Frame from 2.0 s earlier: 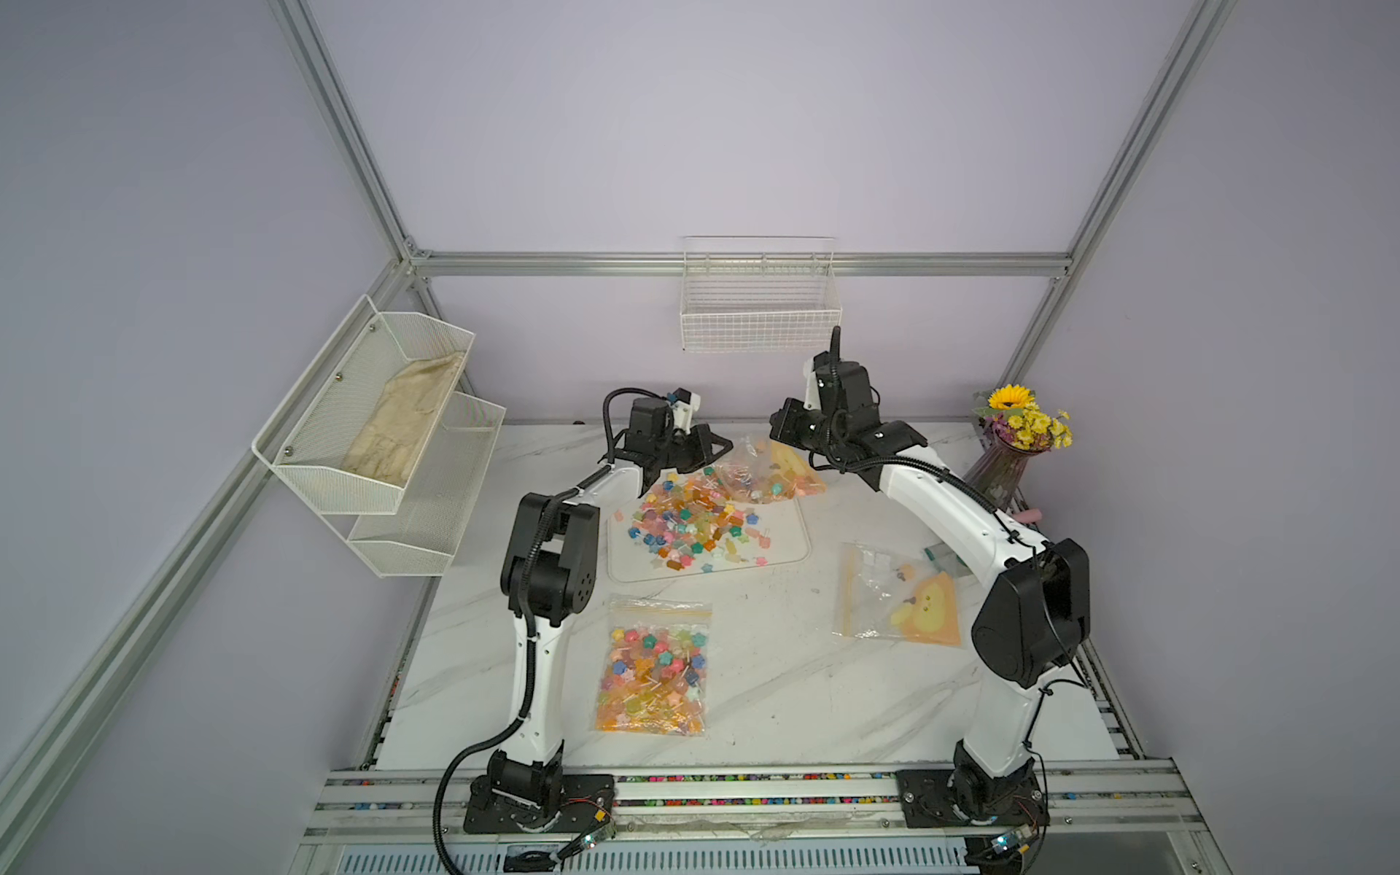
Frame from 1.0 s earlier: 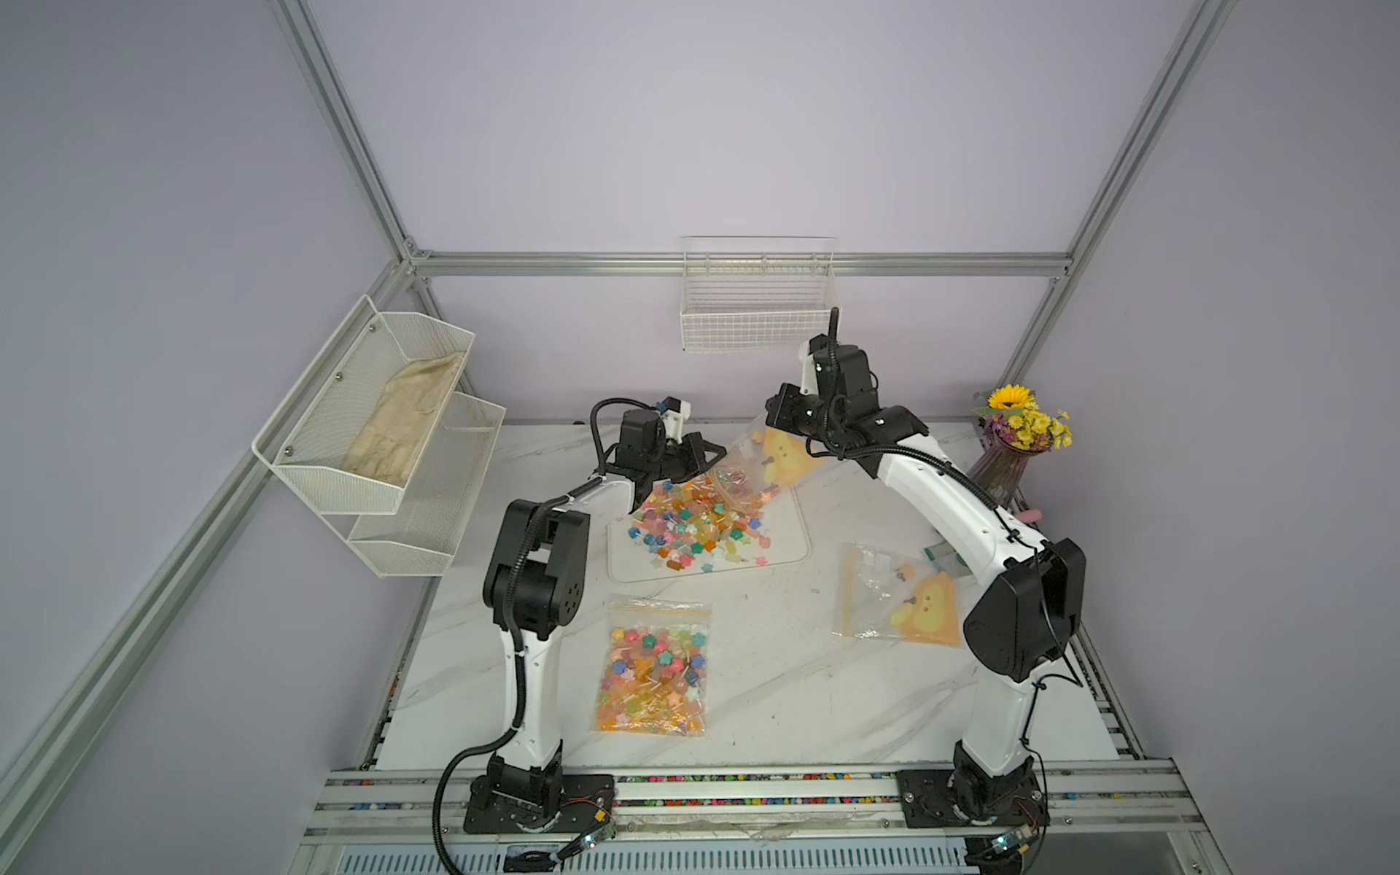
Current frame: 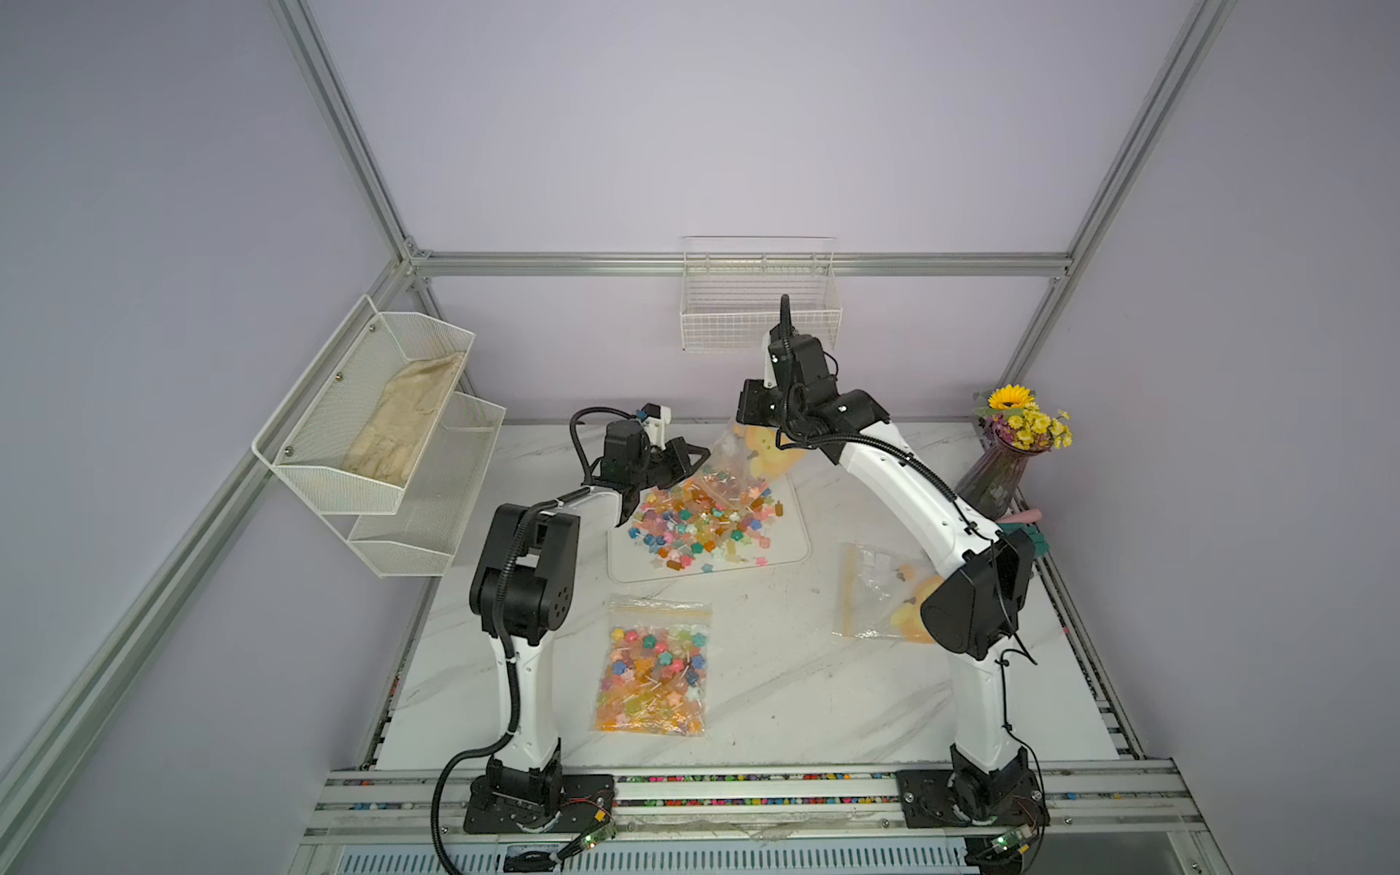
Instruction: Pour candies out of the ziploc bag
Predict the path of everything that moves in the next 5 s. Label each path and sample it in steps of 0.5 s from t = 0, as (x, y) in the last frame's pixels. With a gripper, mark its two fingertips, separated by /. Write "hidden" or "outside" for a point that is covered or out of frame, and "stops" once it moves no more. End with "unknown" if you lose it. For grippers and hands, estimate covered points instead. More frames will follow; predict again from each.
clear ziploc bag with yellow print: (746, 462) (742, 464) (742, 464) (743, 459) (746, 456) (764, 461) (822, 487) (850, 574) (856, 641) (877, 623) (866, 621)
robot's left gripper: (709, 452)/(709, 452) (701, 451)/(701, 451) (695, 447)/(696, 446) (709, 452)/(710, 451) (709, 460)/(710, 459) (685, 451)/(710, 438) (632, 440)/(662, 428) (582, 447)/(615, 430) (617, 464)/(646, 456) (624, 467)/(653, 461) (606, 526)/(642, 505)
robot's right gripper: (742, 397)/(742, 397) (752, 396)/(752, 396) (759, 396)/(759, 396) (743, 385)/(744, 385) (745, 382)/(745, 382) (790, 393)/(790, 393) (854, 409)/(854, 409) (852, 499)/(852, 500) (845, 566)/(845, 566) (890, 542)/(893, 543) (882, 506)/(916, 520)

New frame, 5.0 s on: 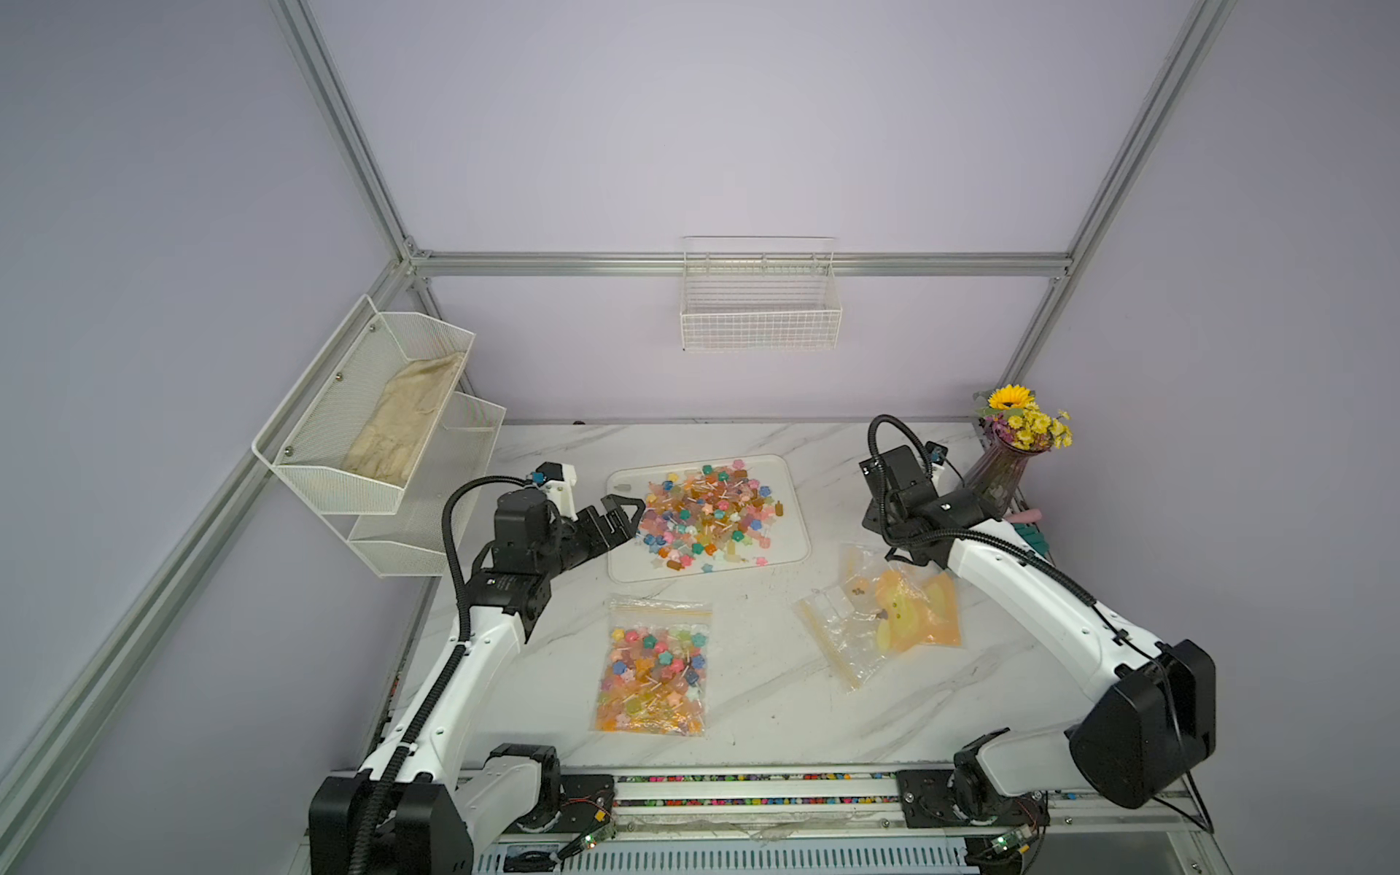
robot's left gripper: (606, 526)/(642, 505) (587, 593)/(622, 555) (602, 633)/(631, 592) (645, 636)/(665, 602) (650, 637)/(665, 608) (652, 632)/(664, 610) (651, 632)/(664, 604) (647, 630)/(660, 603) (651, 623)/(659, 605) (662, 612)/(662, 612) (695, 611)/(695, 611)
robot's right gripper: (882, 506)/(916, 520) (833, 505)/(867, 511) (831, 525)/(863, 530) stops

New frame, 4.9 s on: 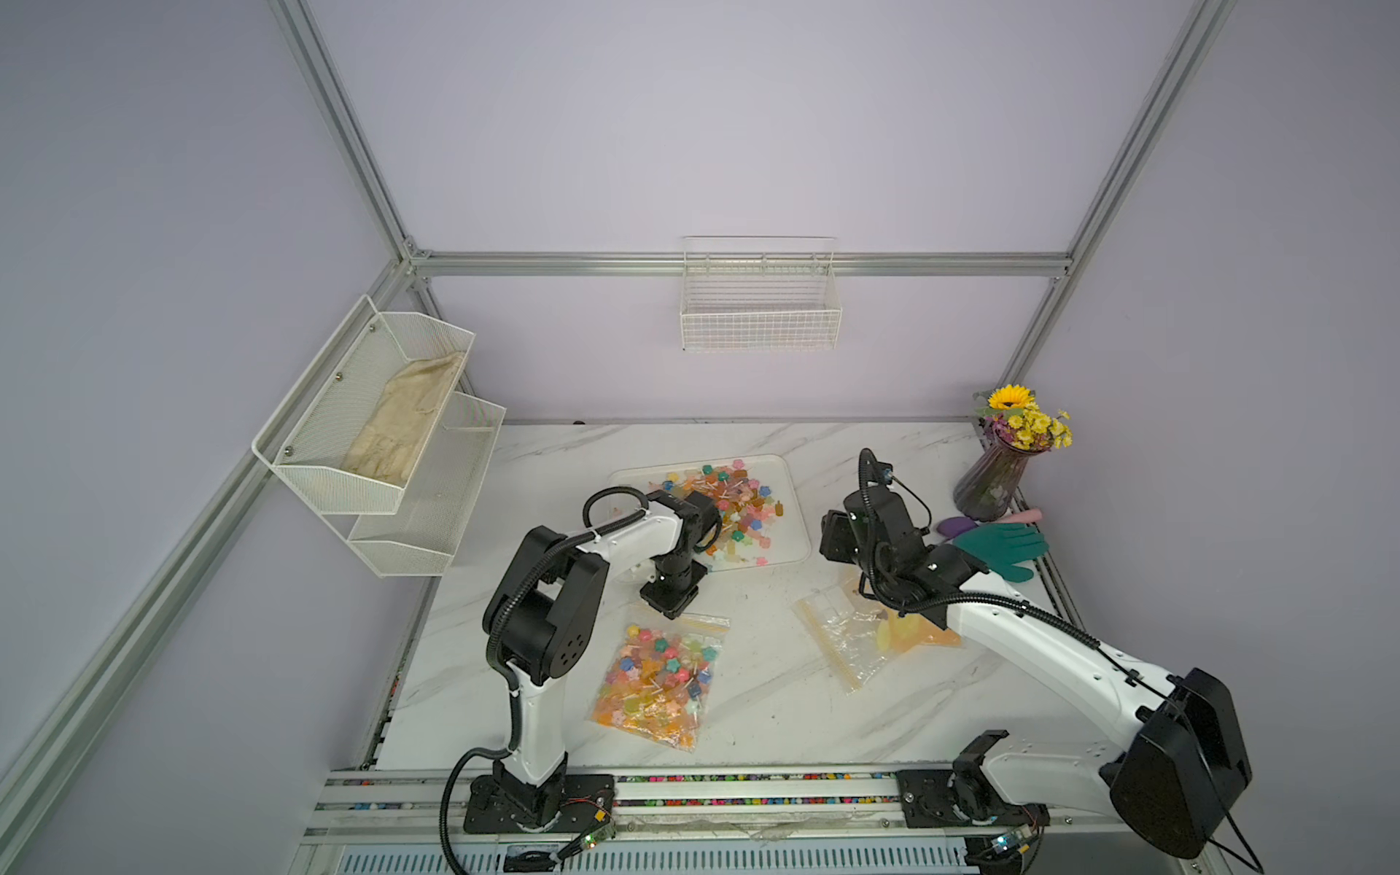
ziploc bag full of colorful candies: (663, 674) (709, 650) stops
robot's left gripper: (679, 615)/(680, 614) (761, 620)/(762, 620) (765, 639)/(785, 643) (764, 622)/(794, 627) (757, 634)/(790, 640) (755, 633)/(780, 636) (754, 635)/(777, 638) (754, 635)/(781, 639) (756, 636)/(784, 640) (768, 649)/(794, 653) (771, 657)/(787, 661)
robot's right gripper: (823, 521)/(855, 525) (861, 509)/(891, 521) (864, 511)/(894, 525) (850, 543)/(880, 557) (839, 559)/(870, 574) stops

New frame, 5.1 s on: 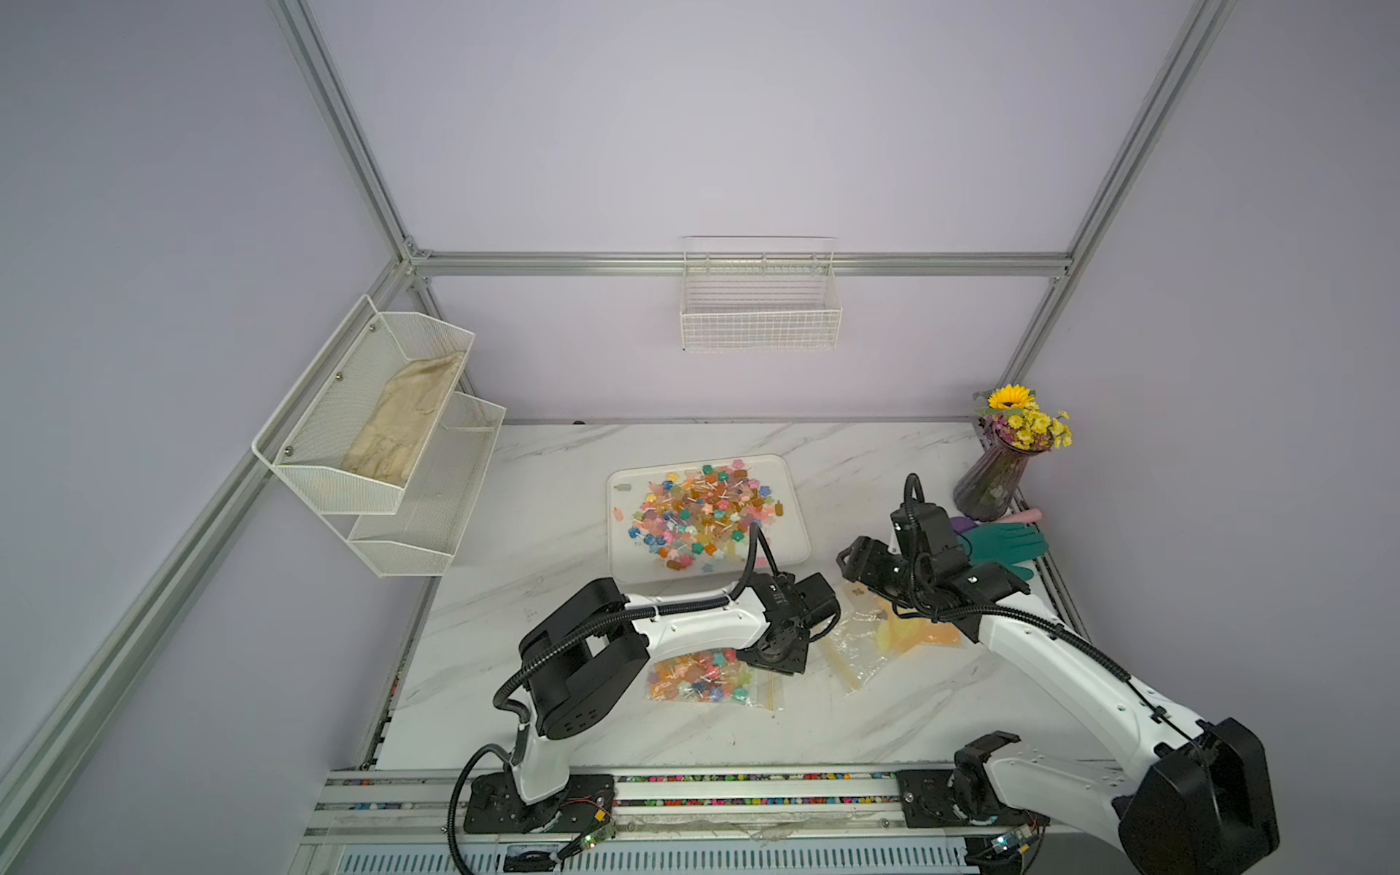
robot's left gripper: (770, 659)/(785, 662) (771, 662)/(783, 664) (771, 665)/(779, 667) (773, 666)/(775, 667) (770, 661)/(788, 665) (768, 665)/(787, 670) (771, 668)/(783, 671) (776, 669)/(777, 669) (780, 650)/(781, 651) (757, 650)/(761, 650) (753, 633)/(783, 637)
robot's right gripper: (840, 558)/(871, 573) (840, 557)/(871, 573) (841, 557)/(872, 573) (841, 557)/(872, 573) (862, 540)/(891, 561) (886, 525)/(914, 550) (892, 522)/(920, 548) (892, 522)/(920, 548) (888, 528)/(916, 553) (855, 596)/(878, 613) (858, 588)/(884, 609)

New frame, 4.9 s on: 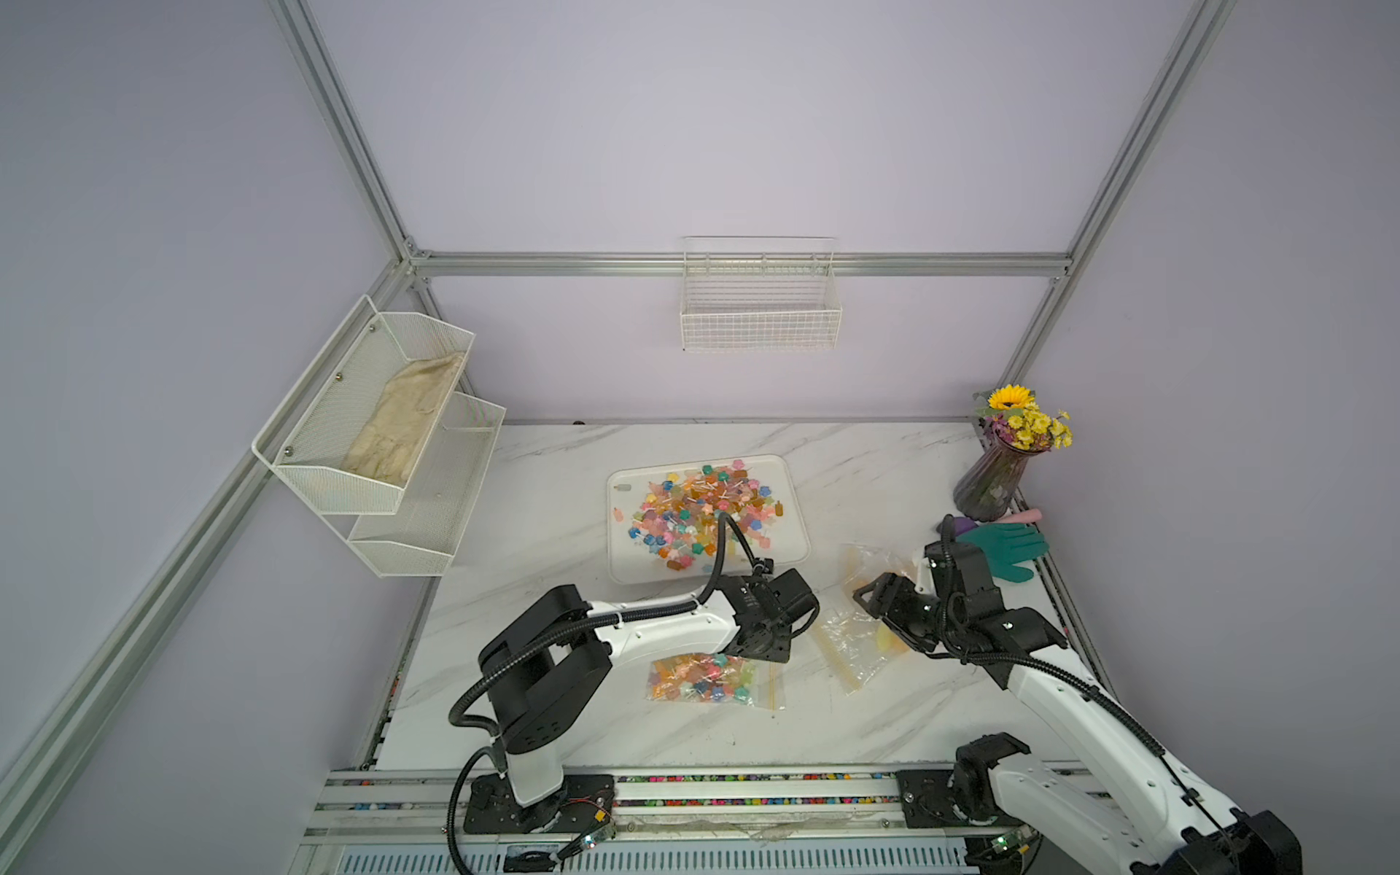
robot's left gripper: (748, 639)/(779, 643) (763, 615)/(792, 621) (764, 614)/(790, 620) (765, 612)/(784, 617) (770, 613)/(779, 615) (776, 616)/(777, 616) (776, 597)/(778, 597) (705, 592)/(753, 591) (655, 588)/(712, 581) stops
robot's right gripper: (856, 595)/(882, 615) (860, 587)/(886, 608) (859, 588)/(885, 609) (858, 588)/(885, 609) (858, 588)/(885, 609) (858, 588)/(885, 609) (853, 606)/(874, 621) (806, 628)/(828, 641) (771, 612)/(795, 624) (761, 610)/(783, 621) (760, 611)/(778, 620)

